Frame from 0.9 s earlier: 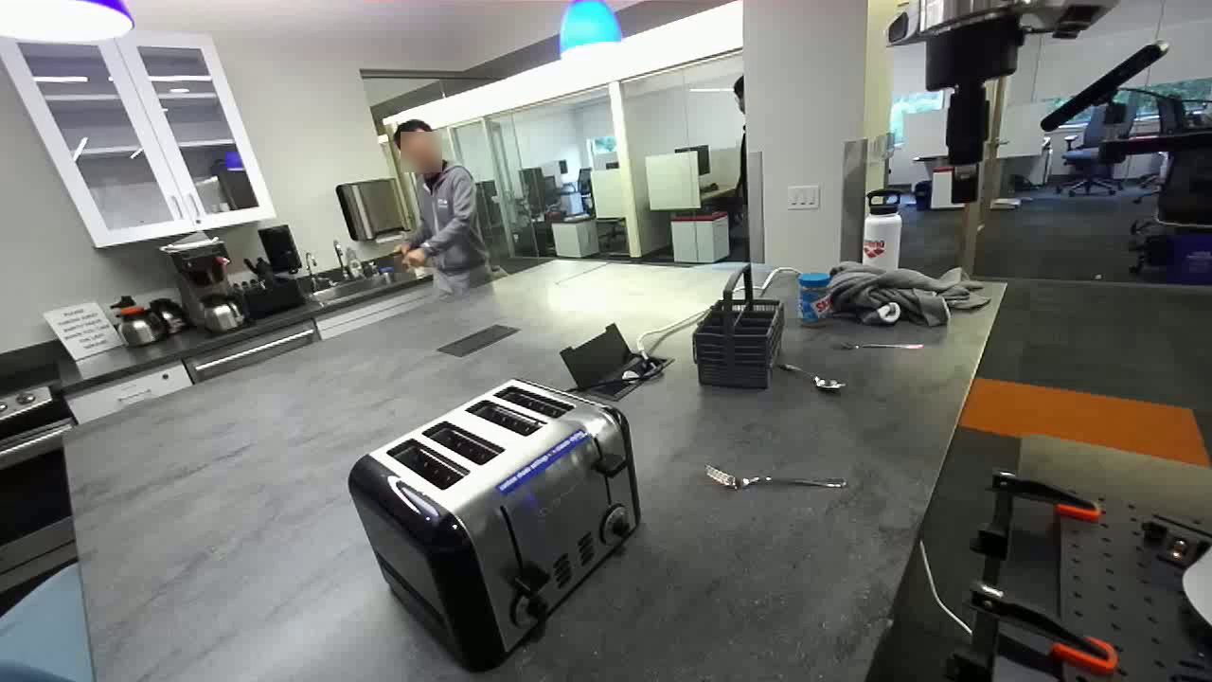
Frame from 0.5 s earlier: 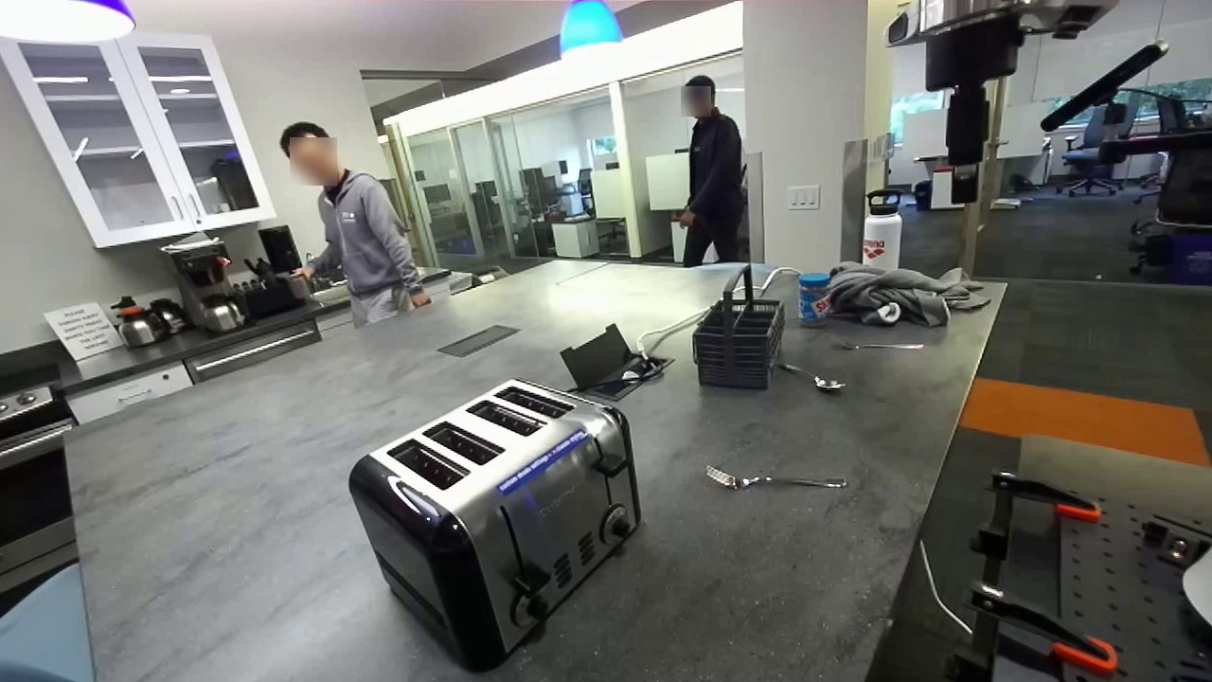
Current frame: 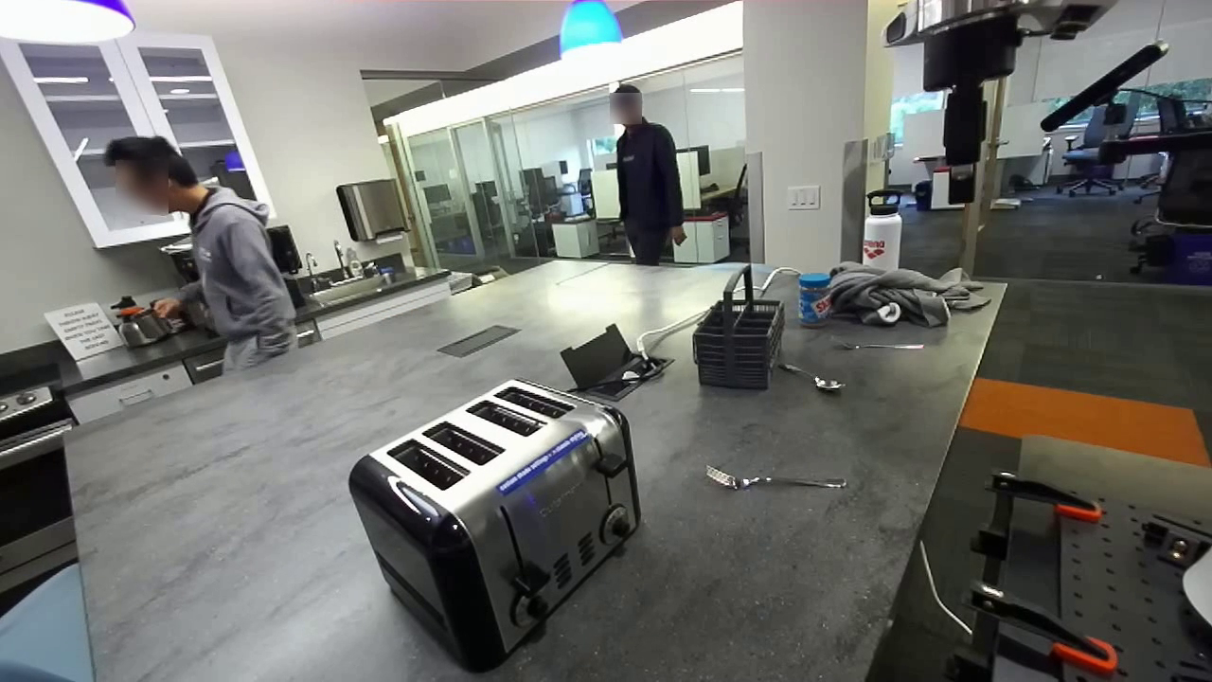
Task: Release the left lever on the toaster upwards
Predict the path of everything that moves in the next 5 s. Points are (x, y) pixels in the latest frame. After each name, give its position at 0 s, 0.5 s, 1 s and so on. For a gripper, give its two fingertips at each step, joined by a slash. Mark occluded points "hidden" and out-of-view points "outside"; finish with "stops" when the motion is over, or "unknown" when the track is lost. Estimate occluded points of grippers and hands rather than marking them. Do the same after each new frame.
gripper: (959, 193)/(958, 202) (864, 238)/(858, 247) (752, 365)/(726, 402) (715, 433)/(682, 484) (697, 441)/(658, 494) (669, 474)/(620, 526) (636, 508)/(587, 564) (631, 557)/(584, 618) (621, 573)/(595, 608) (611, 568)/(611, 569) (610, 578)/(609, 578)

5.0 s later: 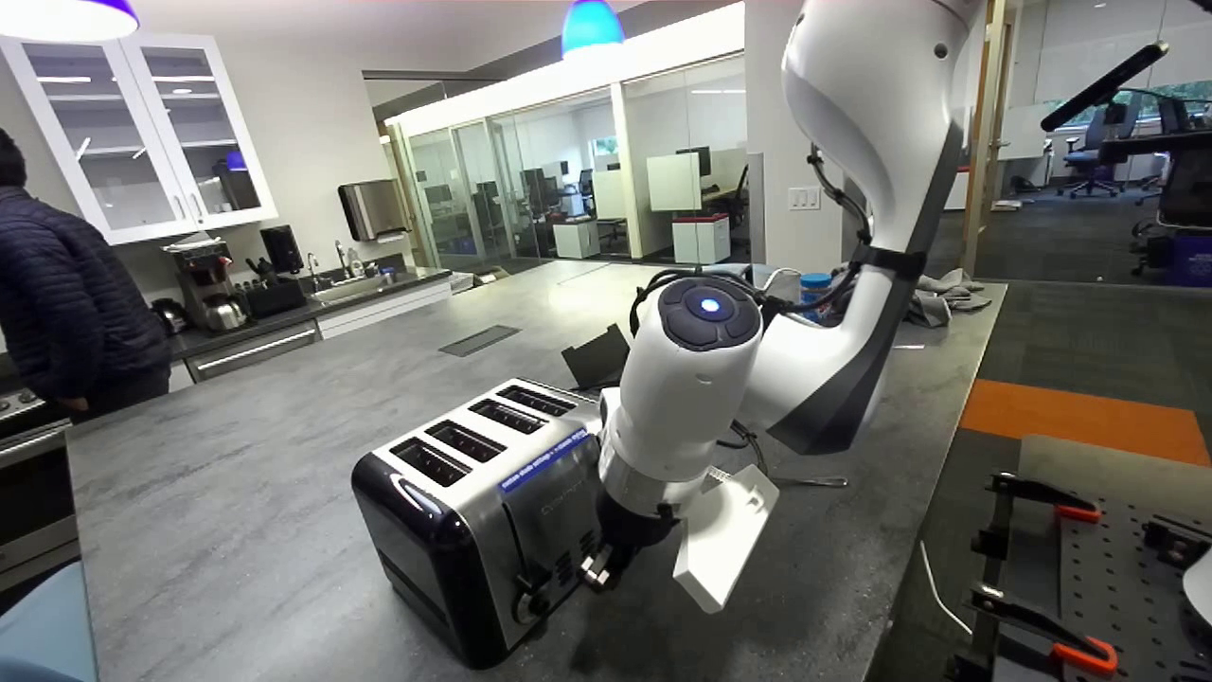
black toaster lever: (534, 578) (534, 578) (534, 578) (534, 578) (534, 578) (534, 578) (534, 578) (528, 556) (521, 527) stops
gripper: (610, 578)/(609, 578) (608, 585)/(608, 585) (598, 574)/(598, 575) (590, 580)/(589, 580) (587, 586)/(586, 586) (583, 592)/(583, 592) (585, 592)/(584, 593) (580, 586)/(579, 587) (579, 586)/(579, 587) (580, 587)/(579, 588) (592, 578)/(592, 579)

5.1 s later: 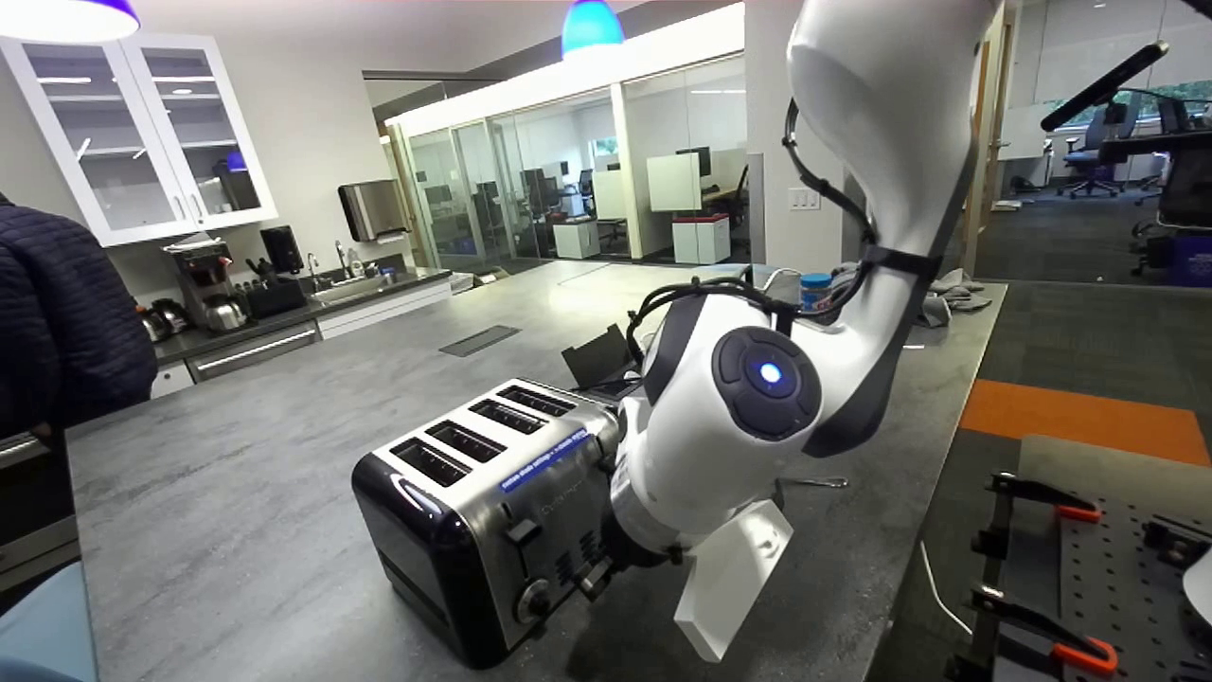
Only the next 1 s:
gripper: (603, 570)/(602, 570) (624, 515)/(624, 515) (633, 461)/(632, 462)

